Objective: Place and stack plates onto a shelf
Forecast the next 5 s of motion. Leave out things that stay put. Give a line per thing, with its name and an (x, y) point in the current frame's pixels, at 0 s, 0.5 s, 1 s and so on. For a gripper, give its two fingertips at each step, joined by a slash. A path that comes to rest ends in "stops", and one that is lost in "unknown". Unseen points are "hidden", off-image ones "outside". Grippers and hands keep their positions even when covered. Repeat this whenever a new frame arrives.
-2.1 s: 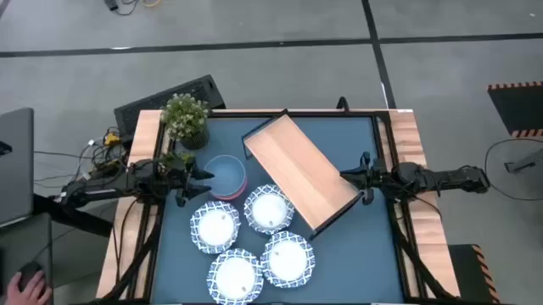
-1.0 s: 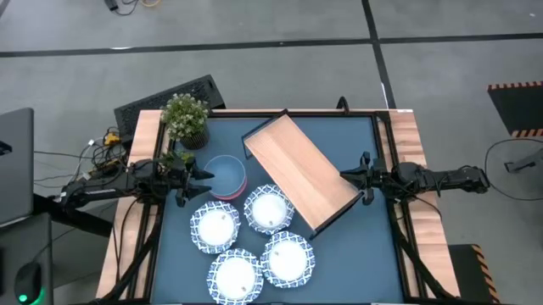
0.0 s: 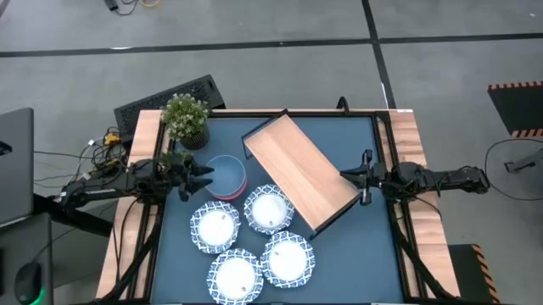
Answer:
blue bowl: (224, 175) (224, 175) (224, 175) (224, 175) (224, 175) (224, 175) (224, 175) (224, 175) (224, 175) (224, 175) (227, 160)
robot's left gripper: (214, 171)/(213, 180) (197, 149)/(189, 155) (213, 173)/(214, 185) (222, 183)/(219, 197) (224, 184)/(222, 197) (223, 190)/(221, 201) (220, 192)/(219, 200) (224, 194)/(223, 199) (223, 195)/(223, 197) (224, 194)/(224, 194) (224, 180)/(224, 180)
robot's right gripper: (341, 176)/(341, 173) (347, 166)/(347, 164) (350, 164)/(349, 162) (346, 168)/(345, 166) (346, 168)/(345, 166) (360, 155)/(358, 154) stops

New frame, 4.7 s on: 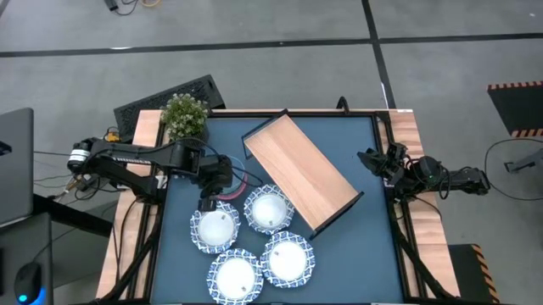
blue bowl: (223, 175) (230, 150) (259, 133) (273, 130) (279, 132) stops
green bowl: hidden (226, 177) (226, 177) (226, 177) (226, 177) (226, 177) (226, 177) (226, 177) (225, 177) (222, 176) (225, 164)
robot's left gripper: (223, 191)/(223, 191) (229, 171)/(229, 171) (256, 149)/(256, 149) (269, 149)/(269, 149) (270, 146)/(268, 151) (241, 153)/(239, 165) (221, 183)/(221, 194) (223, 191)/(221, 201) (222, 193)/(221, 199) (223, 198)/(223, 198) (221, 189)/(221, 189)

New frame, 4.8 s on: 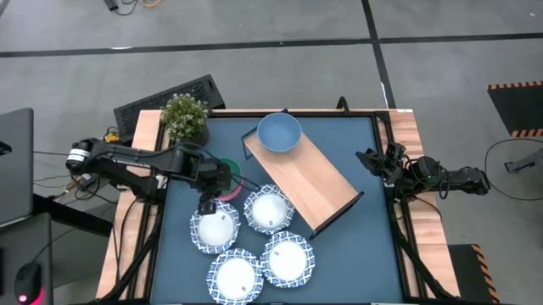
green bowl: (221, 176) (231, 146) (243, 122) (257, 123) (271, 125) (280, 128) stops
robot's left gripper: (221, 194)/(221, 194) (224, 172)/(224, 172) (250, 142)/(250, 142) (271, 144)/(271, 144) (274, 148)/(274, 148) (274, 144)/(274, 144) (278, 138)/(276, 145) (263, 141)/(261, 149) (281, 133)/(281, 133) (272, 131)/(272, 131) (272, 138)/(272, 138)

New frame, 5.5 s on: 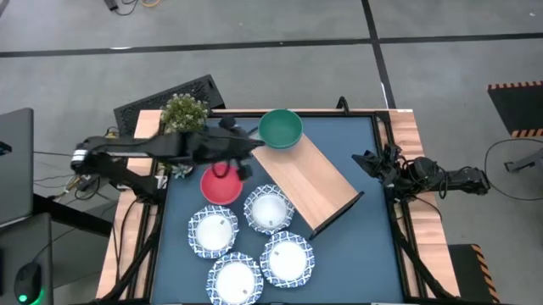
red bowl: (221, 183) (221, 183) (221, 183) (221, 183) (221, 183) (221, 183) (222, 183) (222, 180) (221, 170) (220, 157) (231, 138)
robot's left gripper: (260, 143)/(260, 143) (226, 188)/(227, 198) (223, 195)/(224, 205) (222, 195)/(223, 205) (224, 203)/(225, 206) (224, 203)/(224, 206) (225, 204)/(225, 204) (225, 201)/(225, 201) (225, 191)/(225, 191) (224, 178)/(224, 178) (233, 156)/(233, 156)

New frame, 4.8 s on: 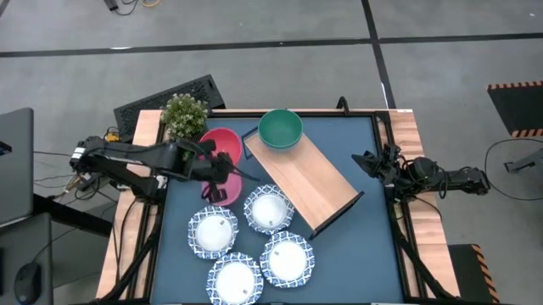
red bowl: (220, 149) (248, 122) (273, 117) (279, 121) (281, 126) stops
robot's left gripper: (228, 171)/(228, 171) (248, 141)/(248, 141) (273, 137)/(273, 137) (274, 143)/(274, 143) (275, 145)/(275, 145) (274, 145)/(274, 146) (274, 135)/(271, 145) (247, 163)/(244, 171) (221, 194)/(219, 202) (217, 197)/(215, 204) (214, 198)/(213, 202)

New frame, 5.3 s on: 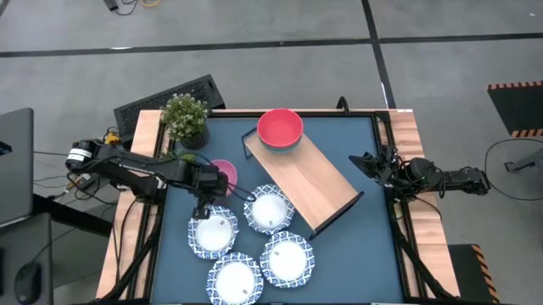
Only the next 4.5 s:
pink bowl: (217, 179) (223, 171) (233, 108) (271, 103) (277, 119) (278, 119) (279, 121) stops
robot's left gripper: (216, 199)/(216, 199) (223, 190)/(223, 190) (234, 135)/(234, 135) (264, 129)/(264, 129) (265, 139)/(265, 139) (264, 138)/(264, 138) (263, 139)/(263, 139) (264, 136)/(261, 139) (265, 124)/(261, 132) (274, 122)/(274, 122)

